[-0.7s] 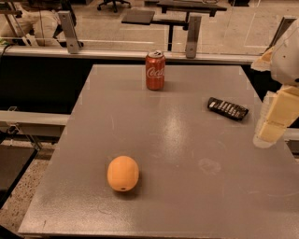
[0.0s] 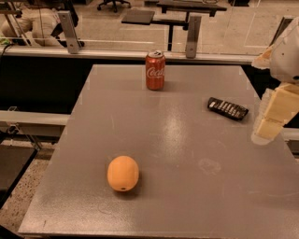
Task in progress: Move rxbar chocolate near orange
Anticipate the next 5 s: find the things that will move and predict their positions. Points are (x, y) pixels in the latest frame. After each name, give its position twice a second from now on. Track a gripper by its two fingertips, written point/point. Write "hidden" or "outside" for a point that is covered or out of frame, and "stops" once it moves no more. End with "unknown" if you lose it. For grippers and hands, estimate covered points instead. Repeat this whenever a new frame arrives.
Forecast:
black rxbar chocolate bar: (228, 109) (228, 109) (228, 109) (228, 109) (228, 109) (228, 109) (228, 109) (228, 109) (228, 109) (226, 112) (211, 118)
robot gripper: (258, 141)/(253, 64) (245, 128)/(249, 63) (232, 115)/(244, 61) (226, 118)/(241, 73) (222, 120)/(237, 81) (221, 124)/(236, 86) (221, 122)/(233, 91) (222, 119)/(229, 96) (222, 115)/(226, 101) (221, 118)/(219, 111) (207, 119)/(204, 113)

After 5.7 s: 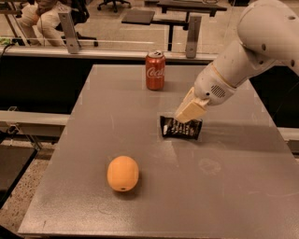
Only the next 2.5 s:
black rxbar chocolate bar: (181, 128) (167, 137) (152, 150) (151, 153) (151, 156) (150, 158)
robot gripper: (178, 120)/(176, 116) (165, 129)/(162, 124) (149, 142)/(146, 136) (149, 151)/(144, 133) (148, 160)/(142, 130) (148, 166)/(141, 127)

